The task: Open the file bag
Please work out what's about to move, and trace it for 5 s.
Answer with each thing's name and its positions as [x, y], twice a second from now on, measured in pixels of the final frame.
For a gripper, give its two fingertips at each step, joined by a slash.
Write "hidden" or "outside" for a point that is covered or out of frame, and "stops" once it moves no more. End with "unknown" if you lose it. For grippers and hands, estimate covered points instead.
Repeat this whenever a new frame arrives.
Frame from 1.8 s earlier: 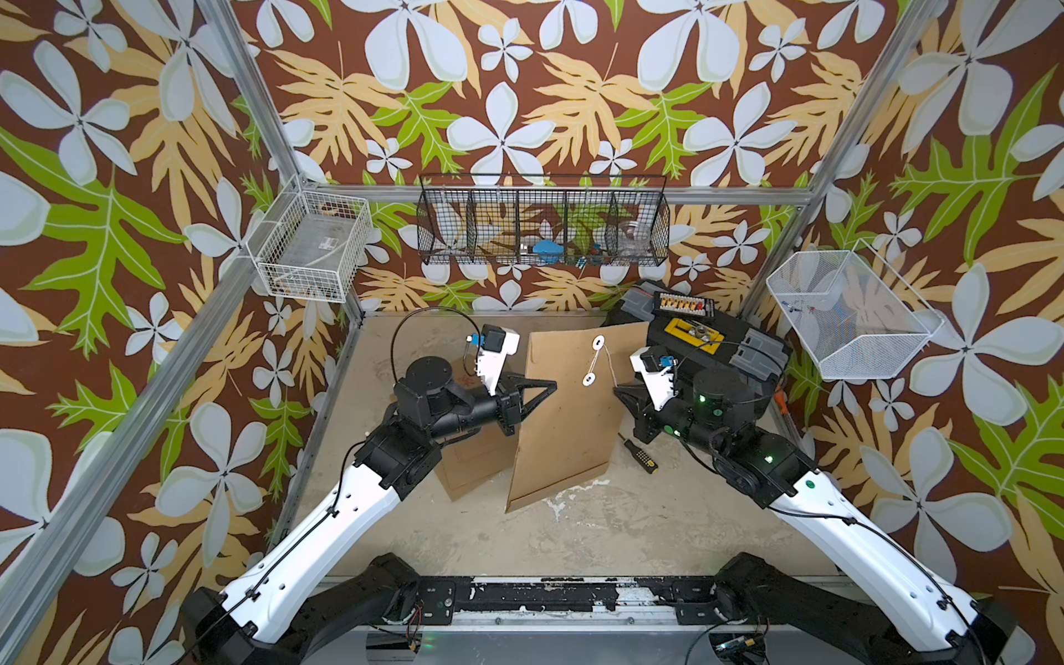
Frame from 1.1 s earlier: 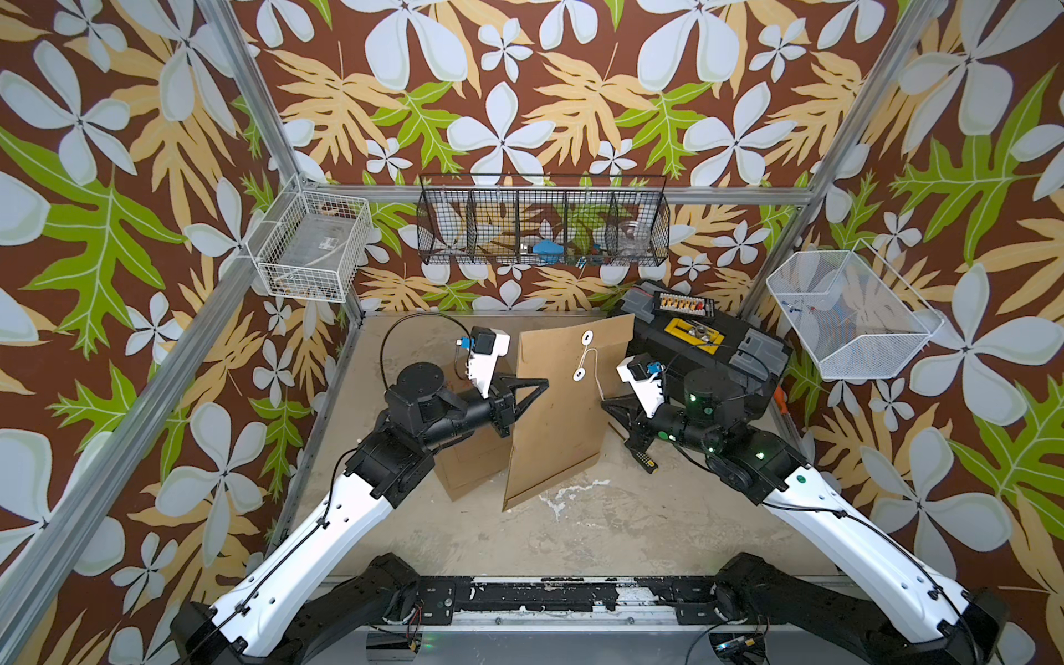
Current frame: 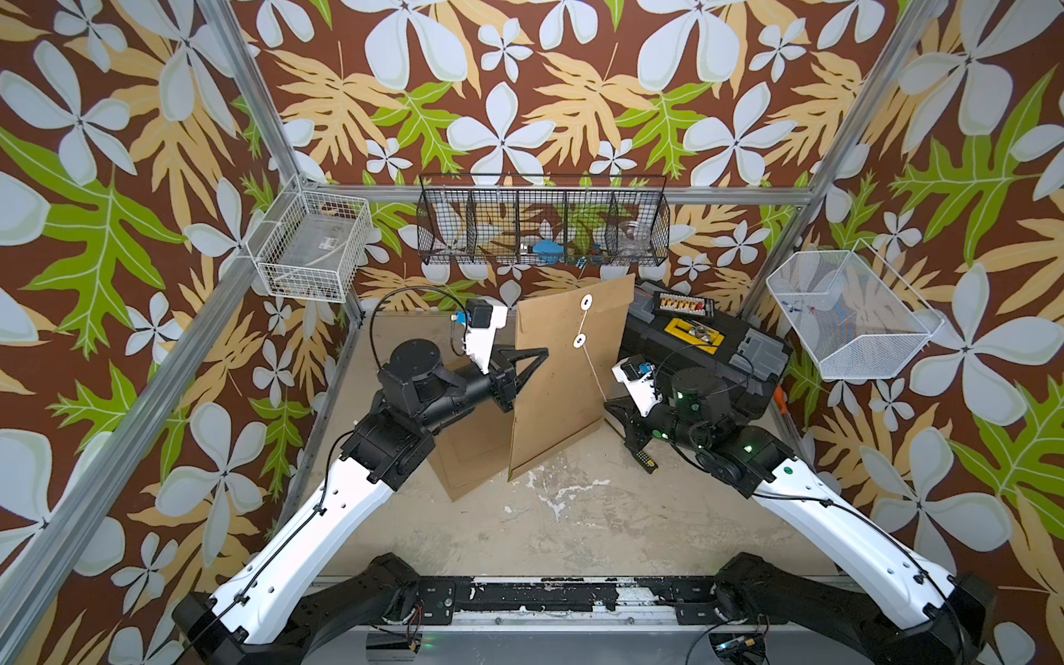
brown paper file bag: [564, 369] [562, 370] [560, 369] [557, 360] [542, 354] [534, 360] [532, 365] [528, 377] [531, 386] [534, 394] [532, 404]
robot's left gripper: [545, 350]/[546, 351] [544, 348]/[545, 348] [539, 347]/[540, 348] [546, 350]/[547, 350] [535, 345]/[537, 345] [529, 348]/[530, 348] [524, 351]/[526, 352] [523, 363]/[525, 363] [529, 384]/[530, 385] [524, 388]/[526, 388] [524, 395]/[525, 396]
robot's right gripper: [605, 405]/[605, 404] [601, 411]/[602, 410] [588, 420]/[589, 419] [569, 406]/[570, 405] [544, 423]/[545, 422] [533, 439]/[533, 437] [534, 438]/[535, 436] [605, 375]/[606, 374] [659, 348]/[661, 347] [673, 346]/[675, 346] [689, 344]/[691, 344]

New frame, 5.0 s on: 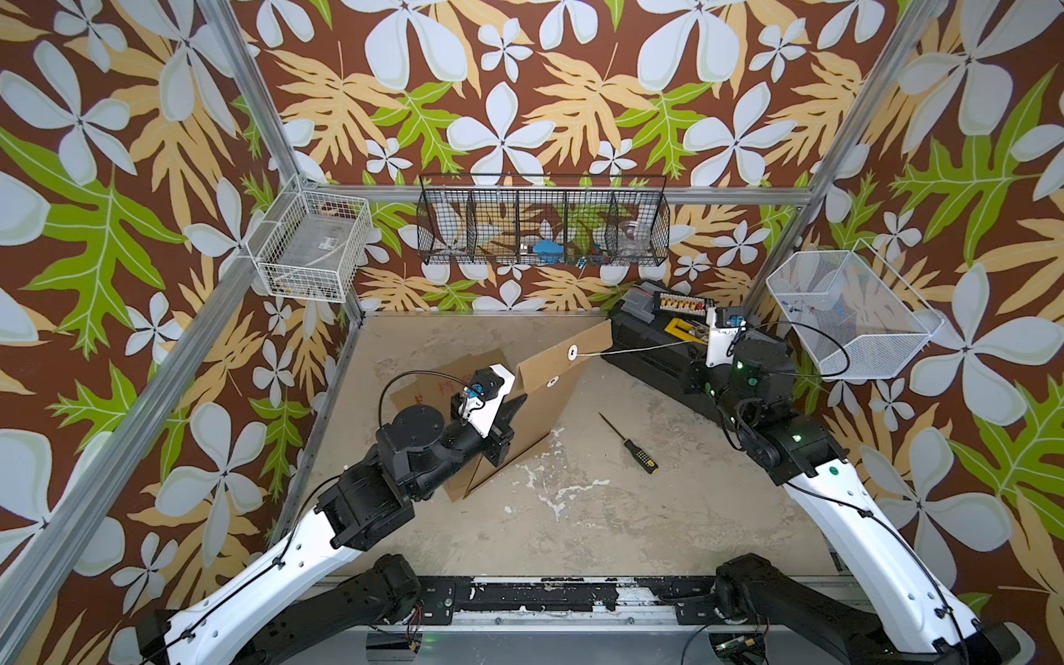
brown paper file bag: [532, 404] [544, 422] [558, 444] [562, 444] [565, 433] [566, 397] [578, 394] [570, 381] [570, 383] [573, 397] [569, 414]
robot's left gripper: [524, 395]/[525, 396] [536, 413]/[536, 414] [552, 432]/[553, 433] [554, 435]/[555, 437] [548, 423]/[548, 424] [531, 381]/[532, 382] [531, 370]/[531, 372] [525, 368]/[526, 369] [524, 364]/[525, 366] [530, 383]/[530, 385] [530, 398]/[530, 399]
robot's right gripper: [690, 344]/[691, 344] [699, 342]/[700, 342] [699, 330]/[701, 329] [684, 330]/[687, 330] [678, 335]/[707, 336] [671, 345]/[692, 344] [645, 354]/[655, 332] [673, 332]/[696, 320] [648, 364]/[661, 338] [646, 358]/[648, 330] [643, 352]/[642, 337]

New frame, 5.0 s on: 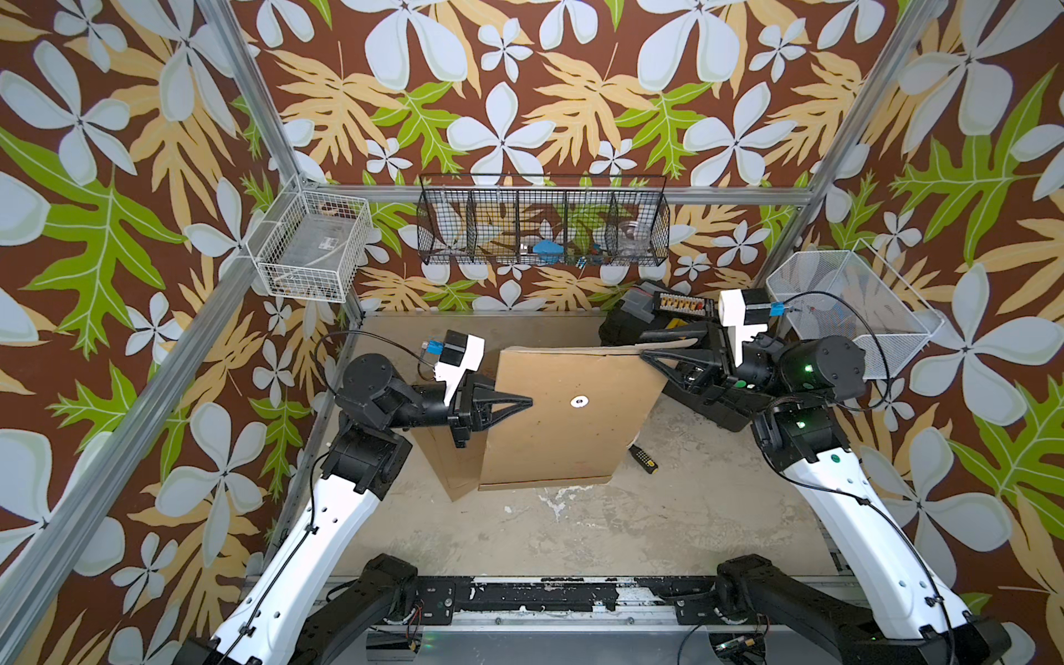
brown paper file bag: [569, 414] [570, 406] [610, 362] [602, 381] [608, 382] [611, 383] [600, 390] [550, 423] [505, 446] [470, 448] [442, 451]
brown file bag with red lettering: [474, 422] [474, 422] [474, 422] [474, 422] [474, 422] [499, 416] [542, 417] [550, 418] stops
robot's left gripper: [530, 398]/[530, 399] [527, 396]/[527, 397] [466, 370]/[505, 378] [425, 422]/[459, 402] [423, 425]/[453, 403] [452, 410]/[479, 396] [504, 407]/[530, 399] [454, 361]/[480, 344] [365, 376]/[400, 349] [381, 388]/[416, 366] [409, 397]/[440, 380]
robot's right gripper: [643, 352]/[642, 337] [638, 355]/[638, 353] [645, 337]/[646, 335] [646, 344]/[647, 343] [648, 354]/[648, 353] [652, 359]/[653, 358] [660, 354]/[661, 353] [638, 374]/[638, 373] [549, 387]/[549, 386] [504, 384]/[505, 383] [462, 379]/[464, 378]

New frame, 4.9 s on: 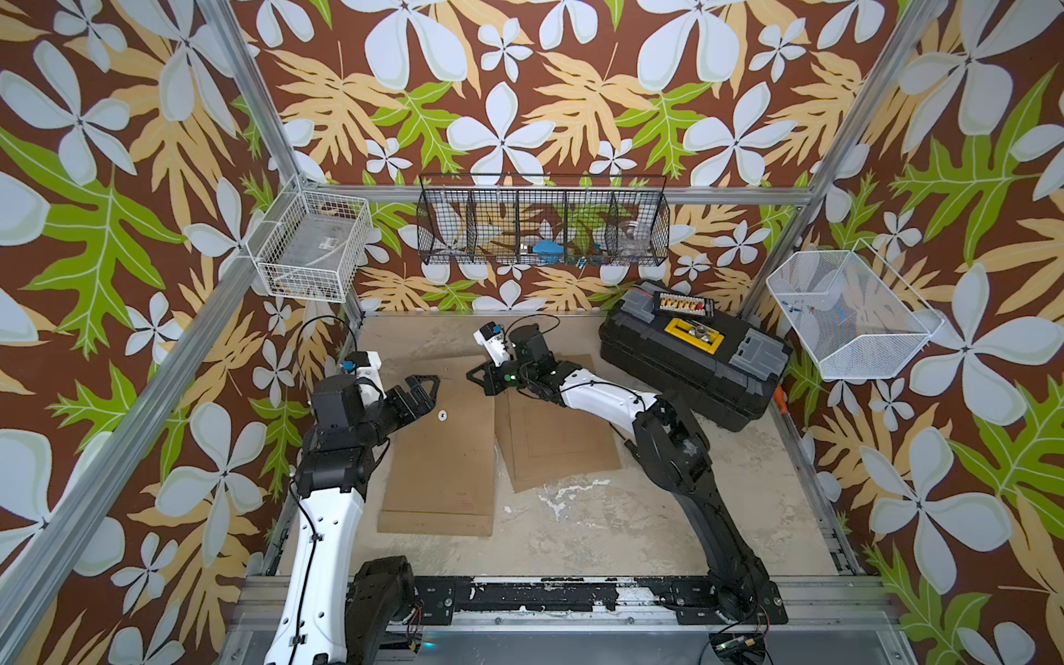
brown file bag with red lettering: [557, 419] [557, 419] [557, 419] [557, 419] [557, 419] [569, 418] [583, 426] [589, 428] [589, 424] [588, 419] [563, 399]
black and yellow screwdriver: [633, 449] [633, 449] [633, 449] [633, 449] [633, 449] [637, 453] [648, 460] stops
robot's left gripper: [407, 397]/[438, 379] [429, 404]/[460, 389] [468, 419]/[495, 409] [500, 424]/[521, 417] [508, 423]/[529, 416] [519, 426]/[543, 419] [535, 436]/[553, 432] [537, 434]/[550, 428] [545, 427]/[554, 421] [554, 431]/[560, 427] [548, 400]/[549, 400]
robot's right gripper: [466, 376]/[467, 375] [456, 367]/[485, 355] [534, 399]/[567, 383] [582, 424]/[606, 419] [585, 436]/[606, 433] [597, 444]/[619, 441] [615, 457]/[638, 455] [617, 458]/[640, 456] [616, 459]/[639, 457] [614, 461]/[637, 459] [613, 441]/[637, 437]

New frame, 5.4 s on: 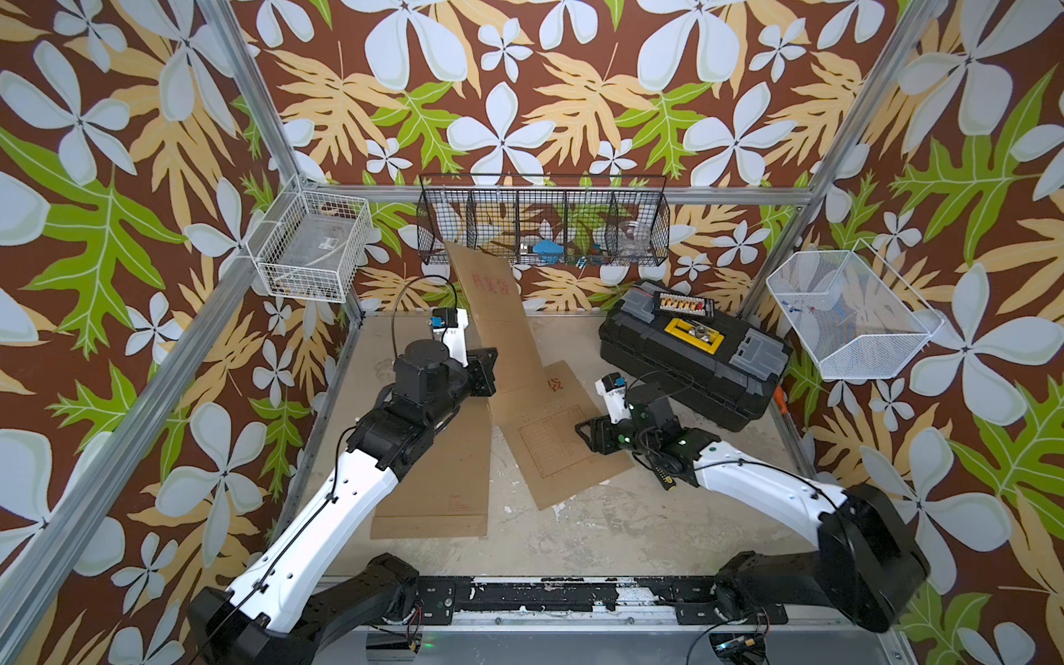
brown file bag with red lettering: [502, 337] [490, 328] [496, 325] [527, 325] [561, 323] [591, 332] [594, 346] [597, 348] [607, 339] [622, 341] [634, 357]
brown file bag with red lettering: [569, 434] [570, 436] [590, 442] [618, 450] stops
black and yellow screwdriver: [652, 462] [654, 463] [655, 464] hidden [688, 467] stops
robot's left gripper: [495, 352]/[496, 352] [475, 346]/[476, 346] [489, 350]/[490, 350] [509, 350]/[509, 350] [532, 351]/[532, 351] [541, 369]/[541, 369] [543, 381]/[543, 382] [542, 383]/[542, 383] [519, 340]/[538, 351] [520, 348]/[561, 366] [570, 373]/[613, 399]
robot's right gripper: [576, 428]/[595, 422] [561, 444]/[581, 440] [607, 450]/[629, 451] [640, 389]/[668, 392] [669, 342]/[682, 343] [680, 330]/[683, 321] [669, 318]/[669, 313] [670, 307]/[667, 303] [667, 309]/[667, 309] [655, 313]/[655, 314] [664, 324]/[665, 326]

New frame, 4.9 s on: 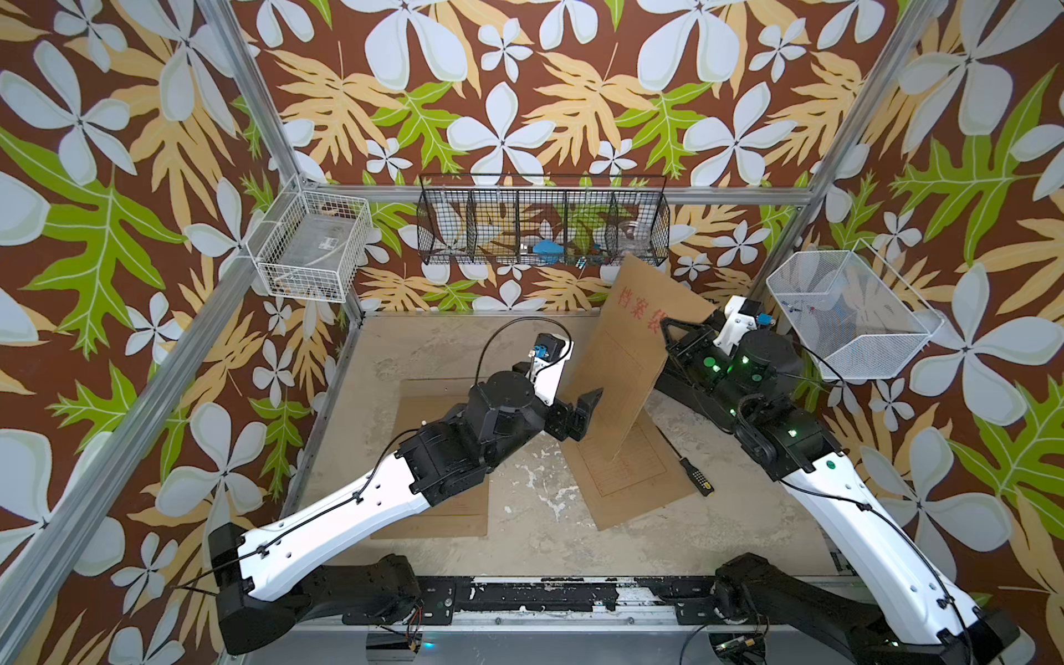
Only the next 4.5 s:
brown file bag with red lettering: [635, 356] [631, 361] [627, 366] [619, 372] [593, 374] [555, 362] [554, 345] [588, 341] stops
robot's left gripper: [559, 369]/[601, 393] [602, 393]/[643, 425] [611, 384]/[632, 400] [618, 396]/[619, 397] [585, 391]/[586, 392] [551, 372]/[552, 373] [531, 358]/[532, 358] [539, 361]/[540, 362] [532, 359]/[533, 360] [526, 348]/[536, 361]
robot's right gripper: [664, 320]/[664, 321] [658, 331]/[658, 332] [657, 335]/[658, 337] [650, 332]/[654, 340] [675, 310]/[688, 340] [651, 321]/[688, 334] [638, 331]/[658, 325] [642, 334]/[645, 319] [660, 330]/[655, 316] [657, 327]/[657, 326]

